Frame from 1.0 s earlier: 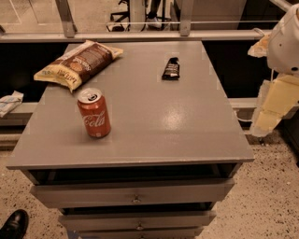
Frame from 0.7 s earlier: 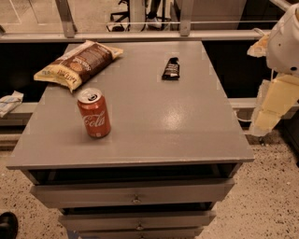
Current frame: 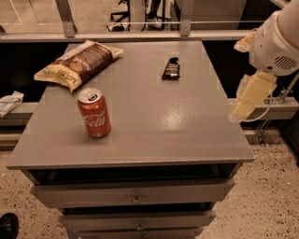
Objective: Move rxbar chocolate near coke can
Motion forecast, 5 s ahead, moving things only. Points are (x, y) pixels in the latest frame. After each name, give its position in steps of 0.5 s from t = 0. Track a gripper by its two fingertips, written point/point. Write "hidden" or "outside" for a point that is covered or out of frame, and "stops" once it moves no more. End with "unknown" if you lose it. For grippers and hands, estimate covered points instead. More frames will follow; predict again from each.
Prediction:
black rxbar chocolate bar: (171, 69) (171, 69) (171, 69) (171, 69) (171, 69) (171, 68) (170, 66) (169, 64) (169, 64) (169, 70) (169, 82)
robot gripper with yellow fingers: (234, 119)/(235, 47) (209, 104)/(219, 45) (184, 90)/(202, 43) (173, 84)/(194, 46) (170, 80)/(192, 48) (171, 77)/(190, 52) (172, 73)/(183, 59) (173, 68)/(177, 62) (173, 62)/(176, 57) (171, 67)/(173, 63) (169, 79)/(170, 74)

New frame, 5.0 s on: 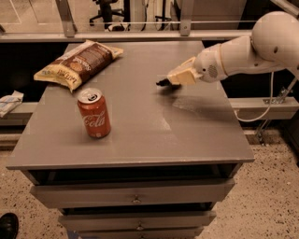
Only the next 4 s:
black rxbar chocolate bar: (169, 82) (157, 103) (142, 119) (132, 128) hidden hidden (131, 130) (132, 134) (132, 134)
robot gripper with yellow fingers: (169, 79)/(170, 74) (152, 99)/(153, 94) (132, 112)/(133, 107) (118, 120)/(120, 115) (110, 129)/(112, 123) (107, 133)/(109, 127) (109, 129)/(111, 123) (115, 133)/(120, 113) (133, 137)/(141, 97)

